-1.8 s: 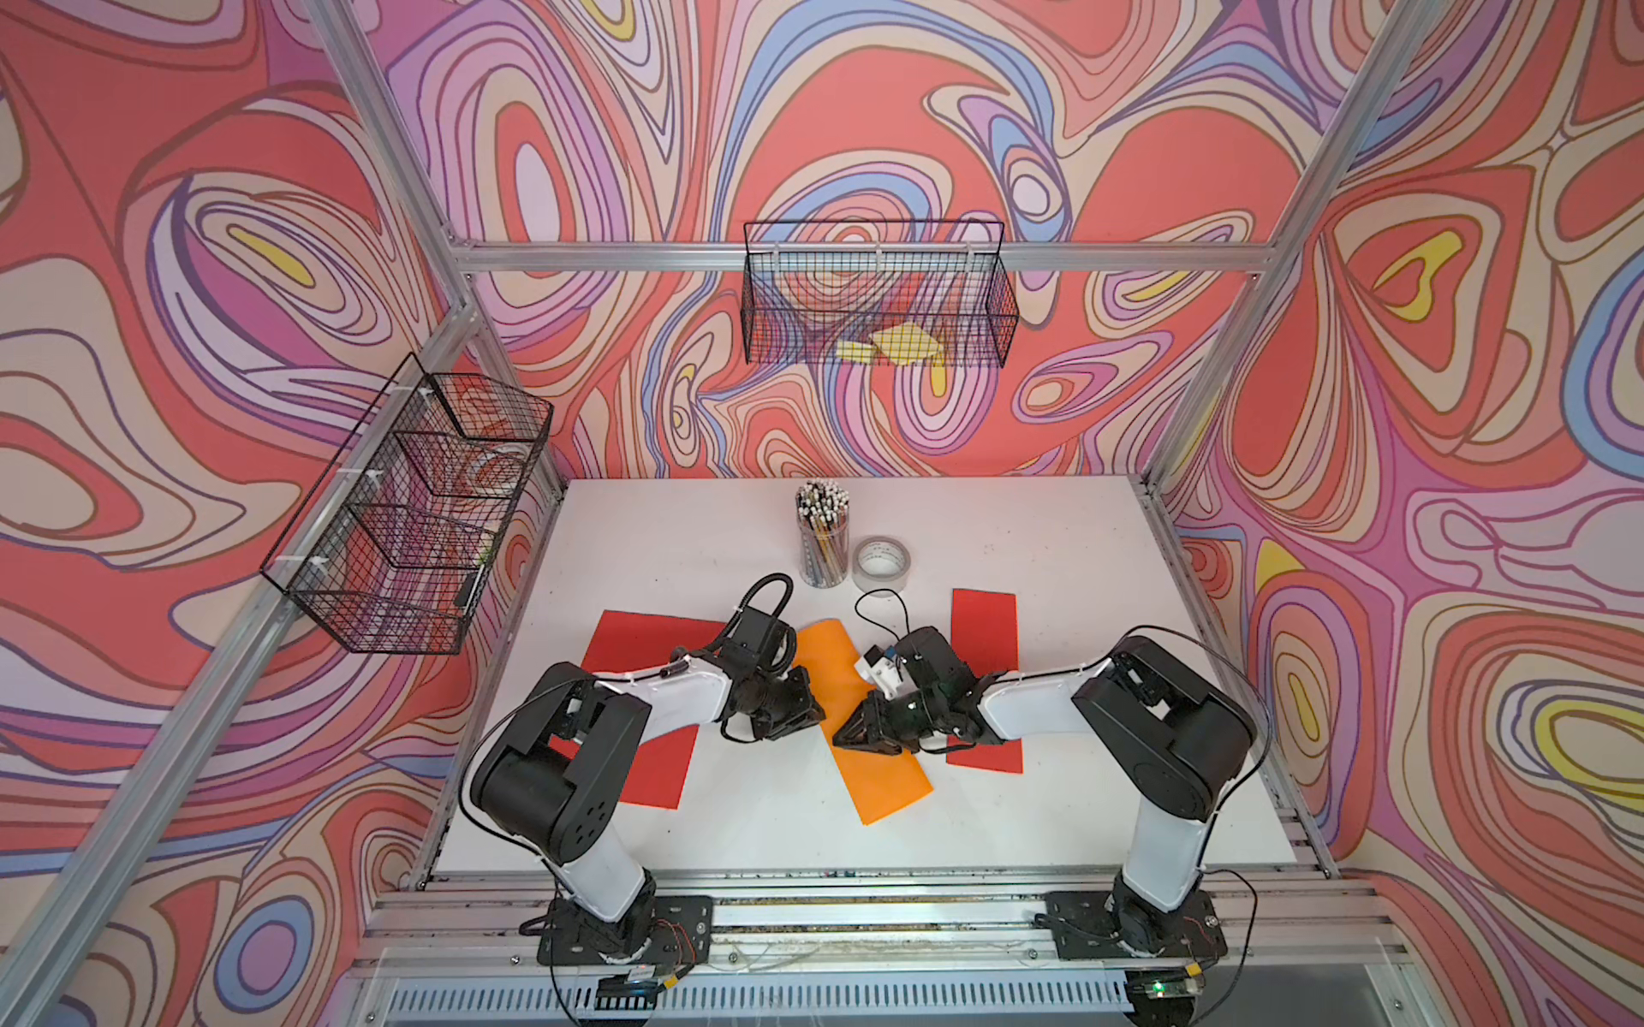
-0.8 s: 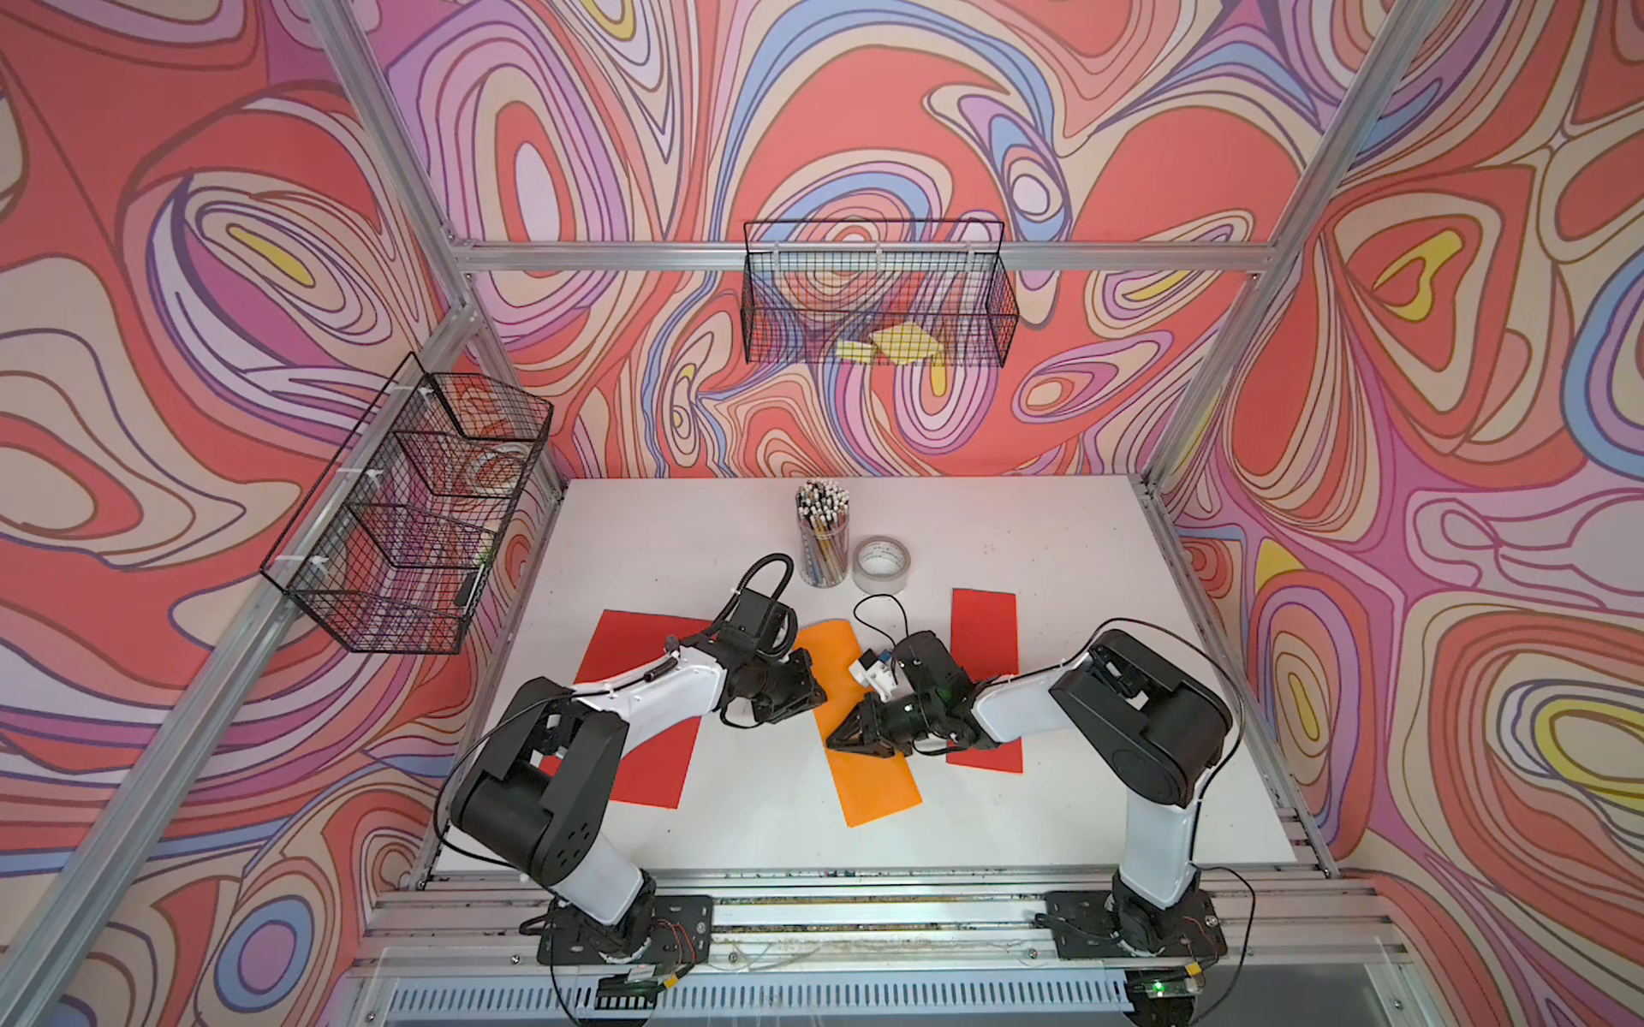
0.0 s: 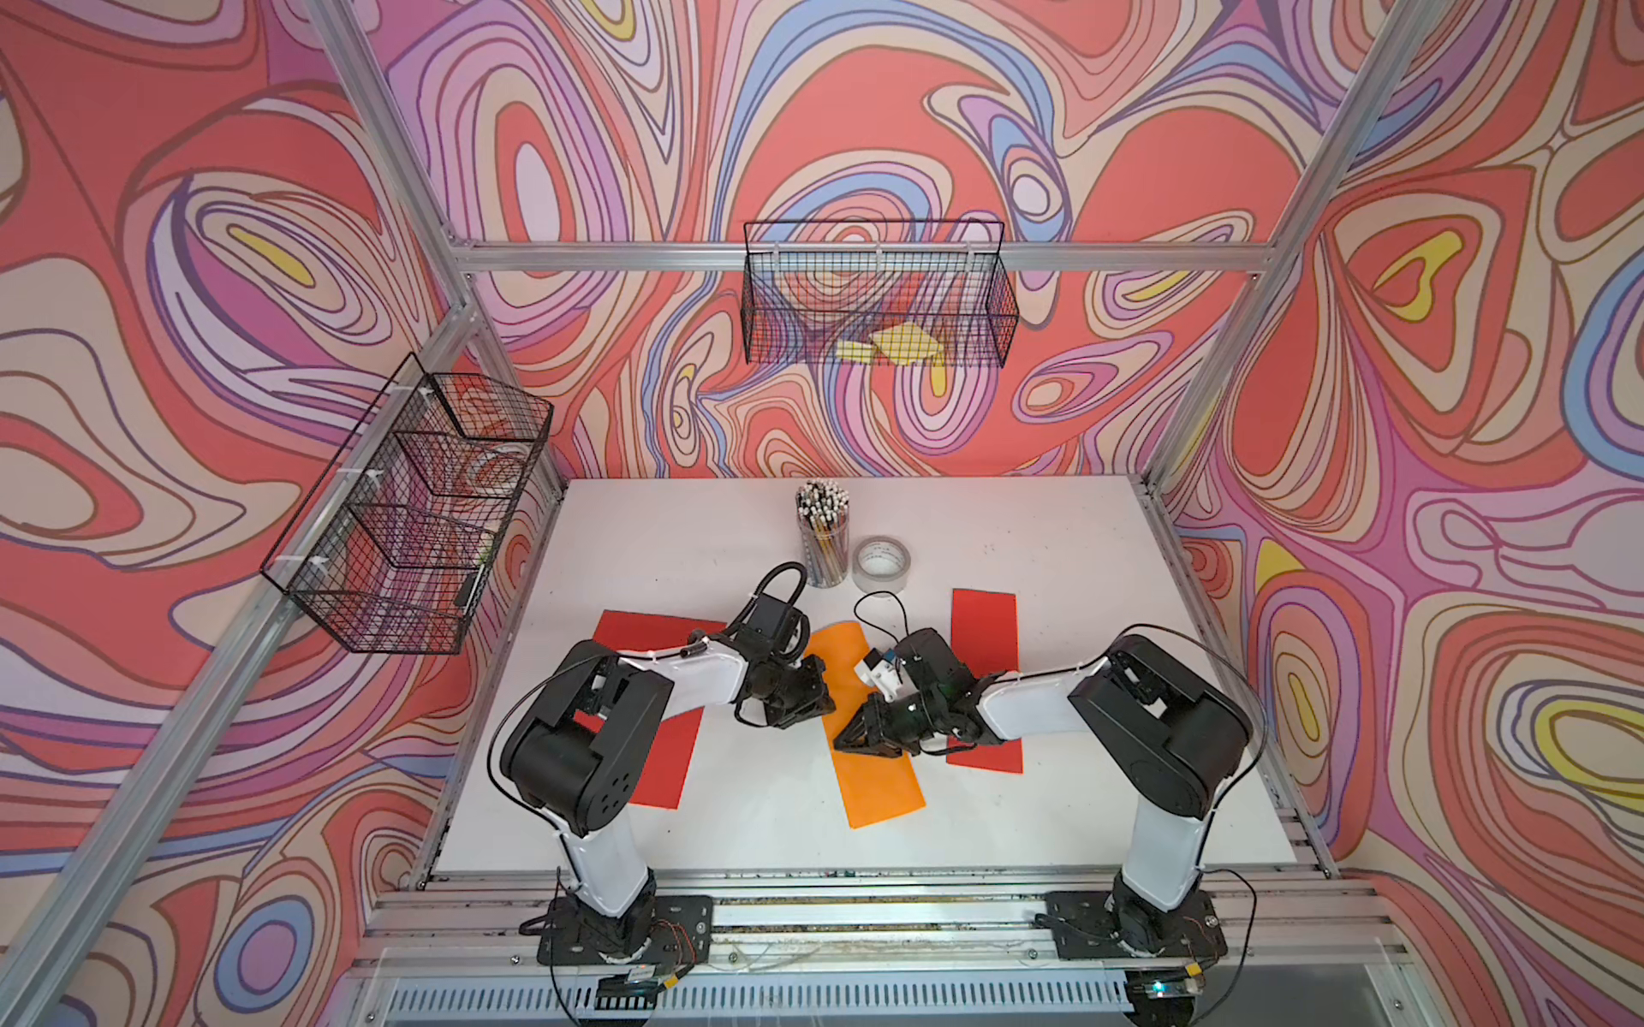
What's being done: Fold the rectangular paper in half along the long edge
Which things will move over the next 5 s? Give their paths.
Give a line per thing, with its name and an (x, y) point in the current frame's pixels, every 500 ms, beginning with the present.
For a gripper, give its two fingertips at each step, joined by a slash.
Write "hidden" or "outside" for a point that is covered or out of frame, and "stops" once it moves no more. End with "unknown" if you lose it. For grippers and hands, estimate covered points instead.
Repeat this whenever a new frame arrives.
folded orange paper: (866, 721) (866, 721) (866, 721) (866, 721) (865, 721) (864, 721) (861, 704) (865, 661) (862, 648) (863, 657) (866, 662)
robot's left gripper: (833, 709)/(834, 708) (836, 709)/(836, 709) (836, 709)/(837, 709) (836, 709)/(837, 709) (836, 710)/(836, 710) (834, 711)/(836, 710) (781, 702)/(817, 677) (811, 674)/(835, 653) (828, 668)/(844, 646) (840, 651)/(845, 641) (837, 643)/(841, 638)
robot's right gripper: (835, 744)/(842, 747) (899, 677)/(907, 684) (898, 718)/(910, 728) (875, 721)/(887, 731) (876, 725)/(883, 731) (881, 729)/(882, 729) (885, 717)/(886, 718) (879, 649)/(879, 649) (875, 639)/(875, 639) (877, 648)/(878, 648) (883, 655)/(883, 655)

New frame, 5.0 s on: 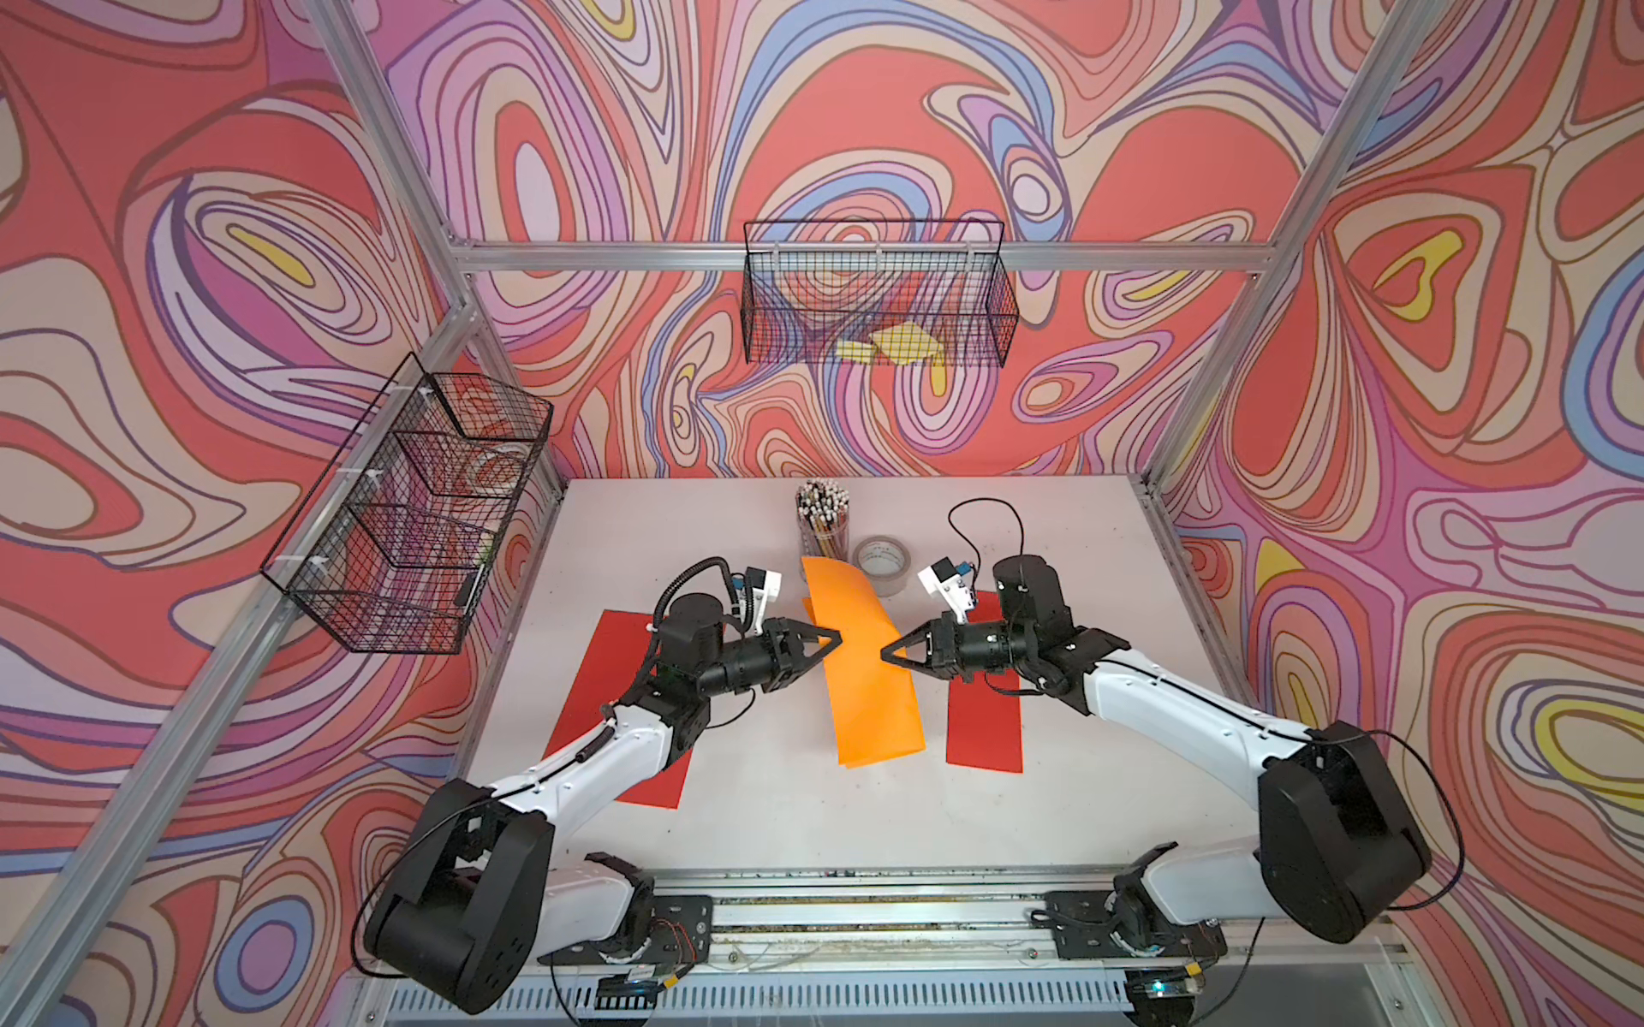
robot's left gripper: (837, 643)/(841, 638) (838, 649)/(838, 649) (838, 651)/(838, 651) (839, 658)/(840, 658) (838, 667)/(838, 667) stops
robot's right gripper: (883, 655)/(883, 655) (880, 656)/(884, 660) (874, 652)/(880, 657) (869, 655)/(875, 661) (869, 650)/(869, 651) (870, 648)/(872, 651) (872, 636)/(873, 636) (872, 617)/(872, 618) (868, 615)/(869, 616) (866, 600)/(868, 601) (867, 590)/(868, 590)

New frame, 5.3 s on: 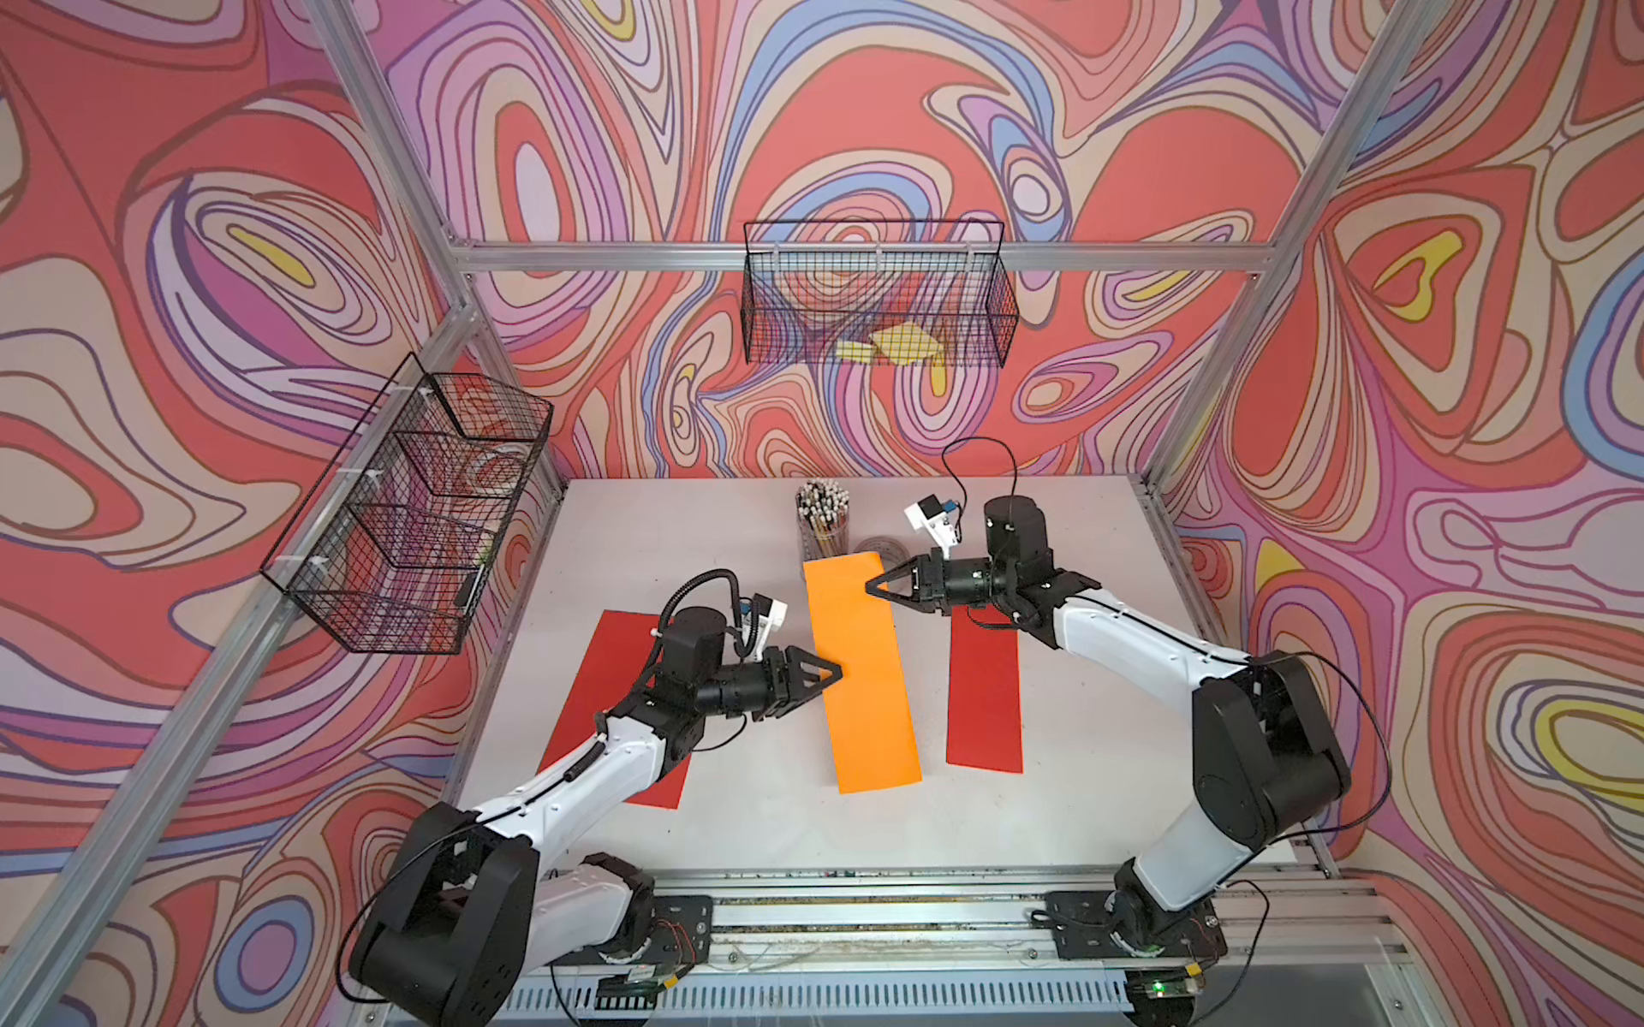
folded orange paper: (863, 670) (863, 665) (868, 668) (866, 678) (862, 684) (860, 686) (871, 687) (884, 719) (885, 749) (877, 763) (860, 768)
robot's left gripper: (829, 684)/(842, 673) (828, 684)/(843, 672) (831, 676)/(847, 664) (836, 665)/(839, 662) (835, 665)/(835, 665) (832, 672)/(832, 671) (823, 684)/(843, 670) (800, 698)/(835, 682) (796, 711)/(833, 692) (808, 699)/(838, 683) (825, 706)/(848, 694)
robot's right gripper: (868, 586)/(868, 587) (868, 584)/(869, 584) (871, 598)/(871, 598) (871, 598)/(871, 599) (869, 591)/(870, 594) (867, 586)/(867, 586) (869, 586)/(869, 587) (903, 622)/(904, 622) (907, 684)/(915, 699) (901, 709)/(907, 723) (886, 729)/(888, 733)

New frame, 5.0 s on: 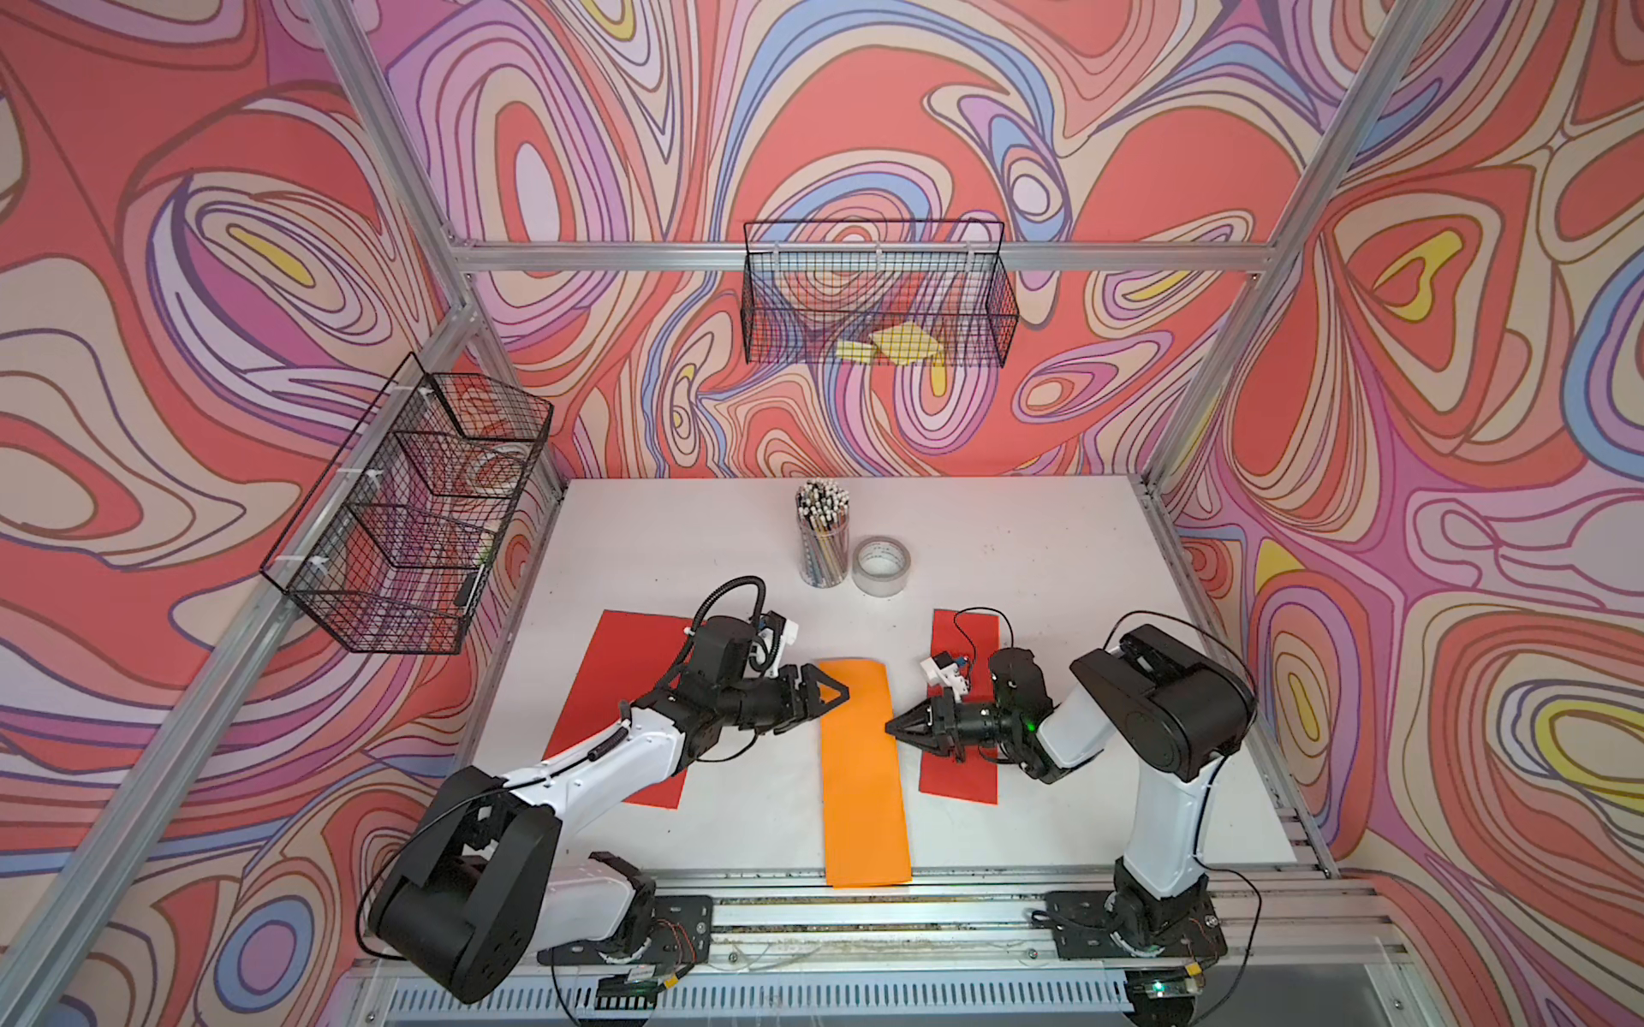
folded orange paper: (860, 768) (853, 744) (850, 728) stops
robot's left gripper: (825, 706)/(848, 694) (840, 683)/(857, 675) (857, 686)/(863, 683) stops
robot's right gripper: (886, 729)/(888, 733) (872, 685)/(872, 685) (870, 689)/(871, 689) (872, 687)/(884, 695) (900, 688)/(901, 688) (887, 736)/(888, 736) (887, 726)/(887, 726) (882, 701)/(883, 701) (888, 716)/(889, 716) (898, 737)/(899, 737) (886, 710)/(887, 711)

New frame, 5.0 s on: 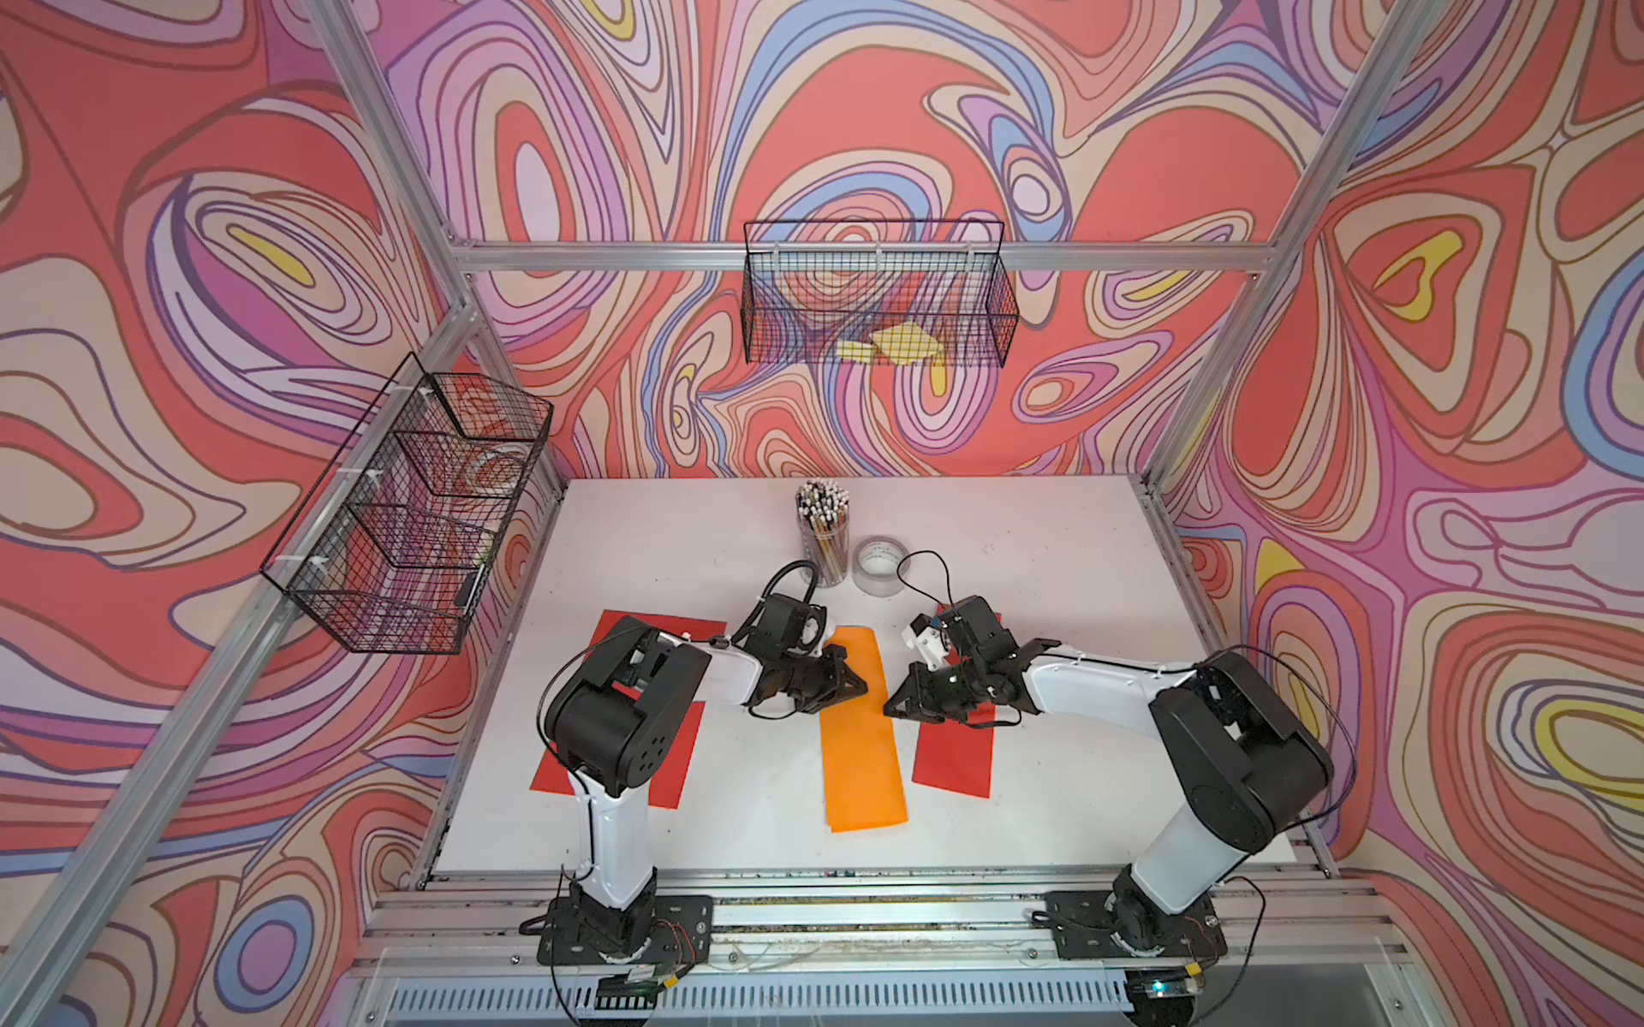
robot's right gripper: (886, 710)/(887, 711) (883, 726)/(884, 726) (886, 738)/(887, 738) (889, 755)/(890, 755) (887, 786)/(888, 786) (888, 813)/(889, 813) (920, 847)/(921, 847) (917, 752)/(937, 759) (891, 744)/(909, 752) (857, 756)/(872, 761) (884, 727)/(896, 731)

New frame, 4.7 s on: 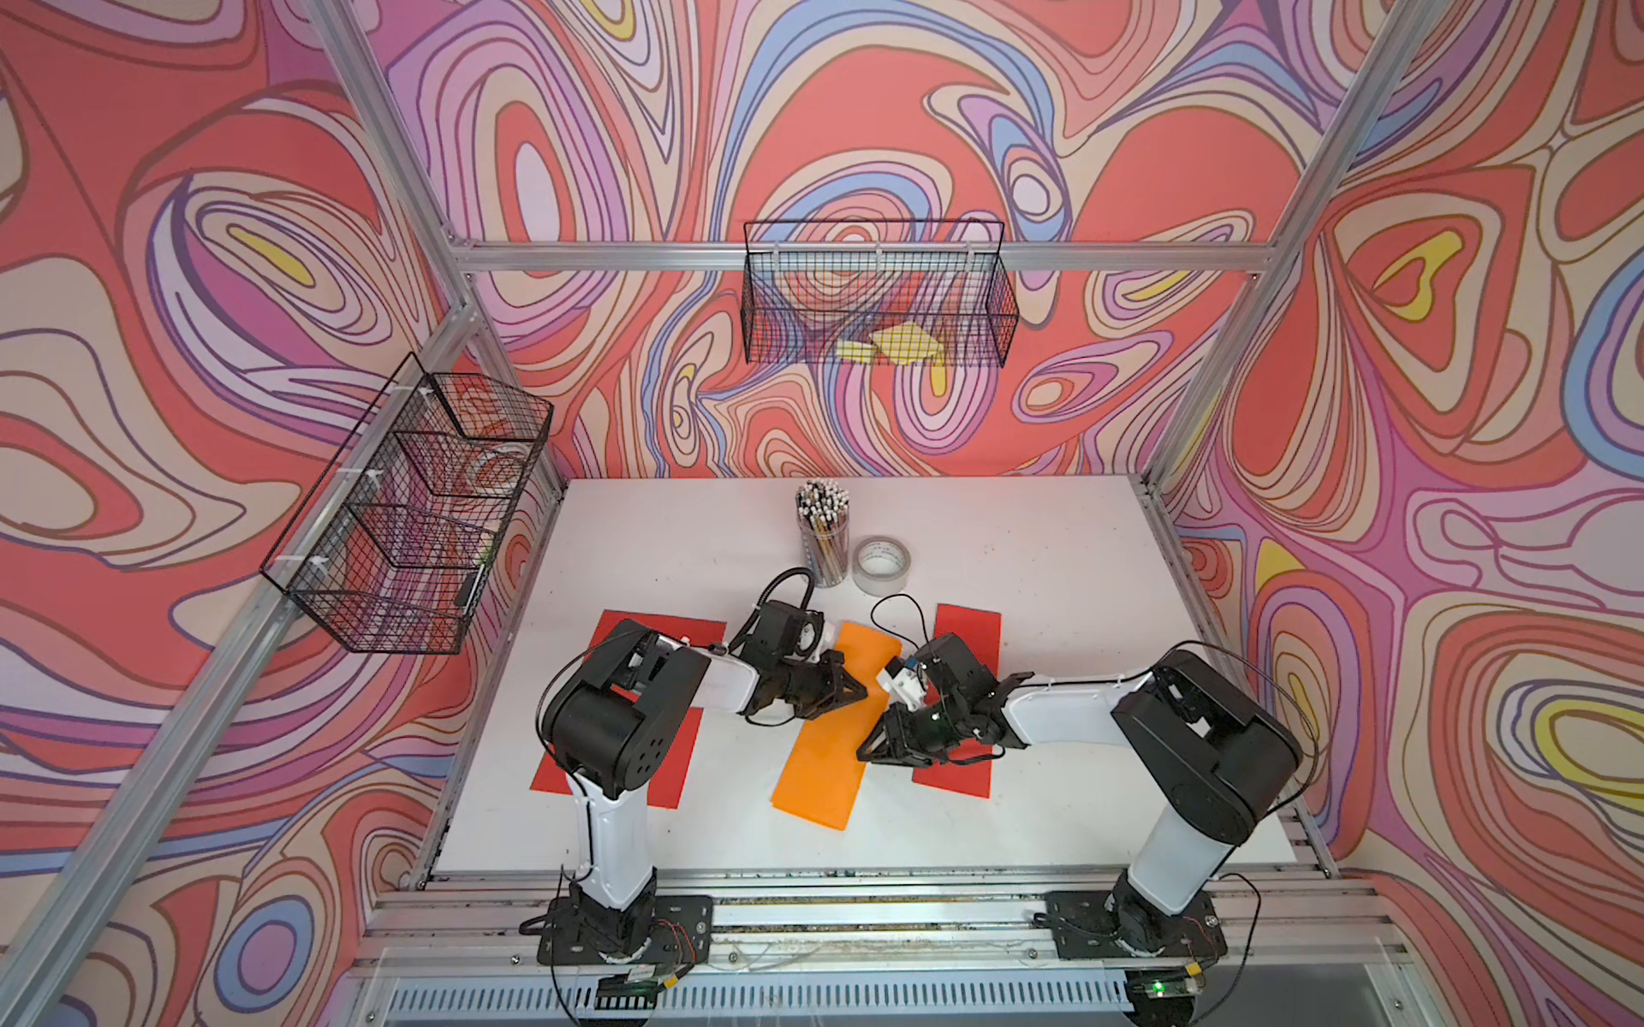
folded orange paper: (837, 721) (845, 719) (855, 709) (855, 705) (855, 701) (855, 701) (879, 660) stops
wide red paper sheet: (632, 706) (632, 706) (632, 706) (632, 706) (632, 706) (632, 706) (632, 706) (632, 706) (632, 706) (634, 704) (675, 698)
robot's left gripper: (866, 696)/(866, 695) (885, 670)/(885, 670) (905, 633)/(905, 632) (906, 622)/(906, 621) (784, 601)/(784, 600) (682, 673)/(682, 672) (680, 675)/(681, 674) (642, 695)/(653, 682) (632, 722)/(638, 715) (653, 722)/(653, 721) (694, 716)/(695, 716)
robot's right gripper: (859, 755)/(872, 759) (930, 683)/(942, 688) (950, 690)/(963, 696) (949, 698)/(962, 703) (846, 763)/(852, 762) (805, 796)/(809, 795) (849, 747)/(854, 747) (833, 712)/(845, 711) (801, 720)/(814, 719) stops

